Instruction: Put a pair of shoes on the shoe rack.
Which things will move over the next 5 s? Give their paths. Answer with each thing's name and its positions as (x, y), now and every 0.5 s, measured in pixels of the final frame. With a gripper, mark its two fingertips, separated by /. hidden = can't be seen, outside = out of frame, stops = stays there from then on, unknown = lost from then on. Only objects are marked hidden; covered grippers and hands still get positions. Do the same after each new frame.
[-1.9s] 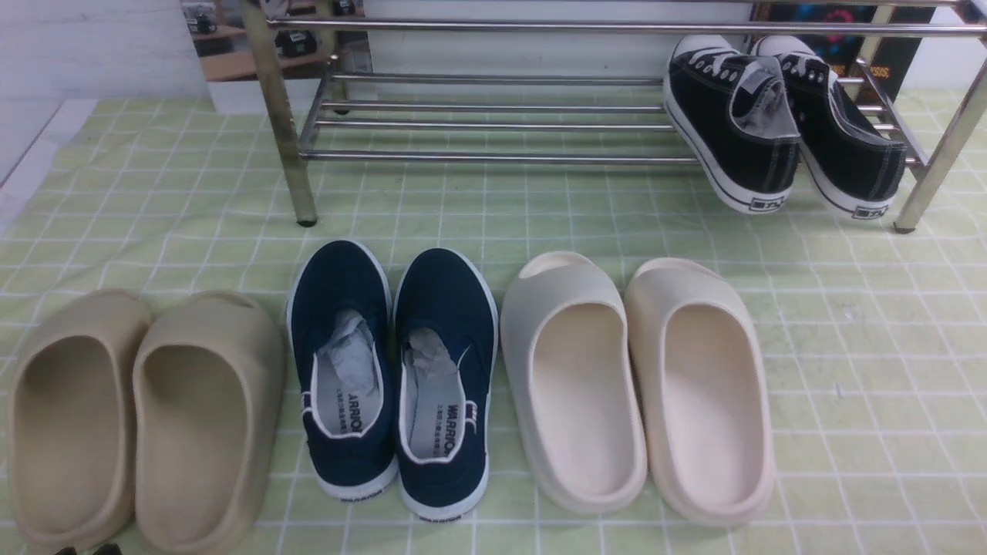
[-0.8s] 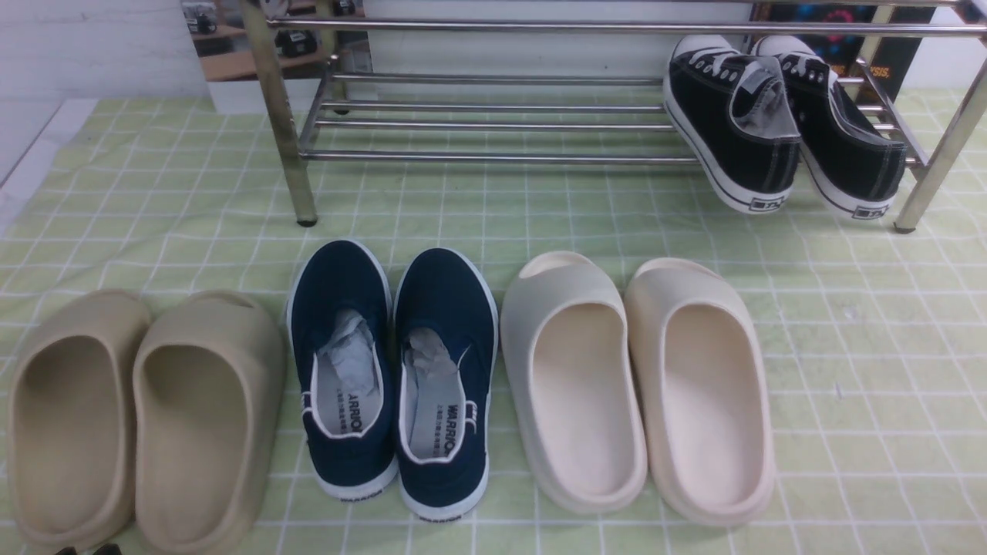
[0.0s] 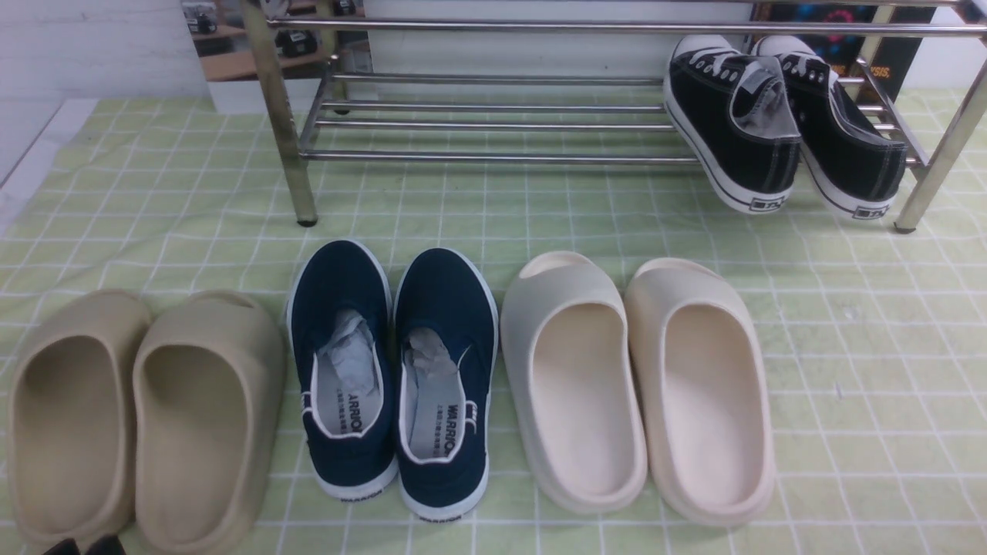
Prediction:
navy canvas shoe: (342, 370) (342, 370) (342, 370) (342, 370) (342, 370) (344, 370) (301, 319) (398, 139) (409, 132) (419, 125) (419, 125)
robot's left gripper: outside outside outside (153, 326)/(153, 326) (318, 392)/(319, 392) (323, 393)/(366, 387) (281, 307)/(286, 307) (387, 125)/(390, 124) (414, 101)/(425, 98) (366, 82)/(420, 77) (398, 365)/(445, 359)

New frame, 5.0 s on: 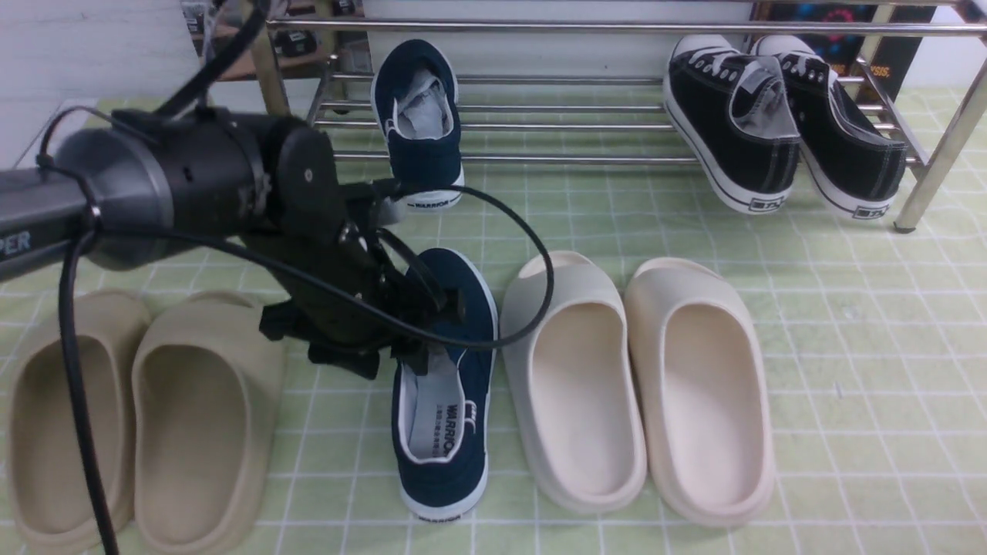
navy canvas shoe: (444, 382) (429, 358) (498, 228) (524, 137) (524, 119) stops
robot's left gripper: (398, 365)/(445, 359) (421, 339)/(423, 338) (503, 186)/(505, 185) (518, 91)/(520, 91) (513, 99)/(534, 92) (489, 12)/(508, 9) outside (139, 252)/(139, 252) (180, 483)/(180, 483) (177, 495)/(177, 495) (179, 433)/(179, 433)

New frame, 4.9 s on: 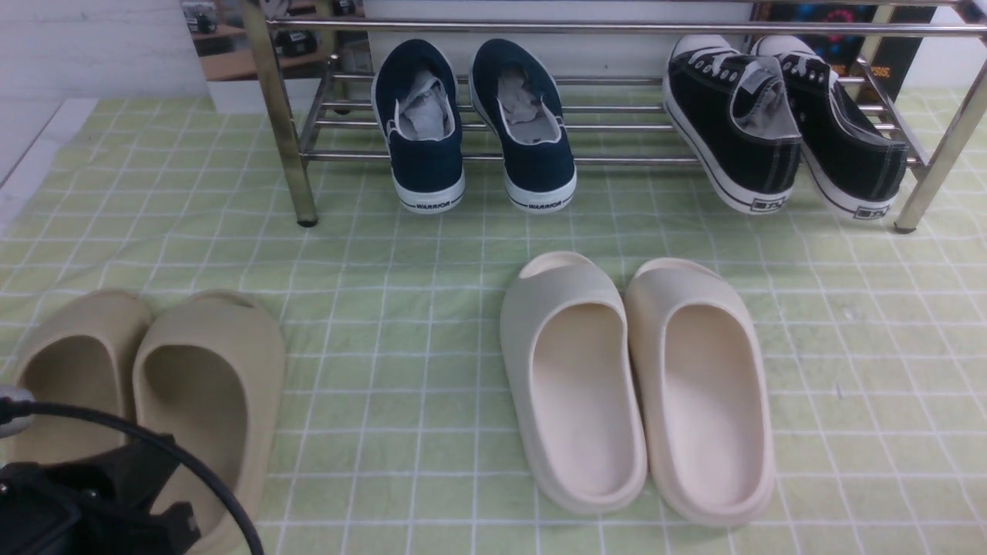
navy canvas shoe: (419, 125) (419, 125) (419, 125) (419, 125) (419, 125) (413, 119) (404, 111) stops
robot's left gripper: (176, 457)/(176, 457) (180, 388)/(180, 388) (207, 349)/(207, 349) (232, 304)/(232, 304) (444, 247)/(444, 247) (466, 185)/(466, 185) (435, 171)/(435, 171) (599, 179)/(599, 179) (548, 155)/(548, 155) (510, 140)/(510, 140) (367, 149)/(367, 149)

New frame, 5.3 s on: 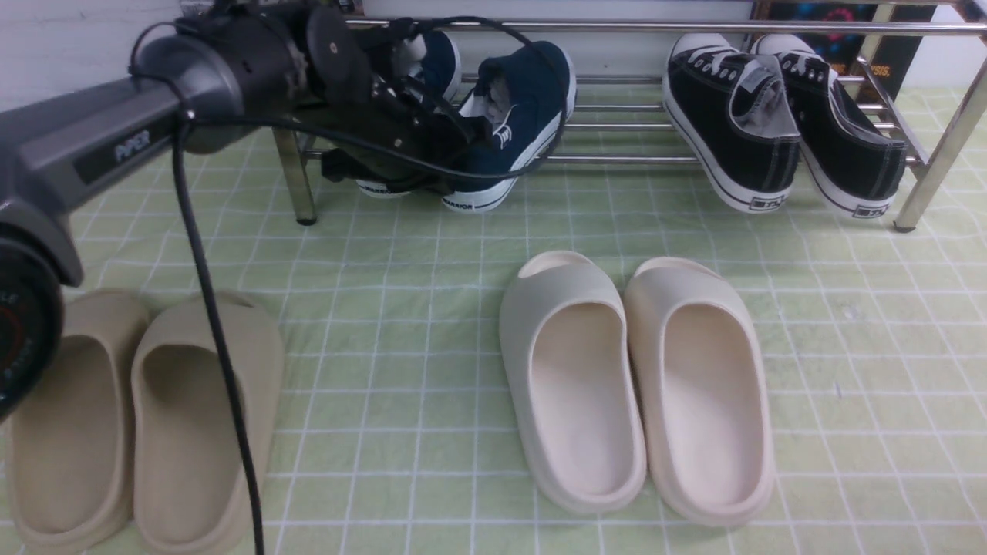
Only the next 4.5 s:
robot's left gripper: (465, 177)/(465, 177) (530, 162)/(530, 162) (383, 136)/(383, 136) (122, 63)/(122, 63) (71, 368)/(71, 368) (87, 465)/(87, 465) (52, 524)/(53, 524) outside stops

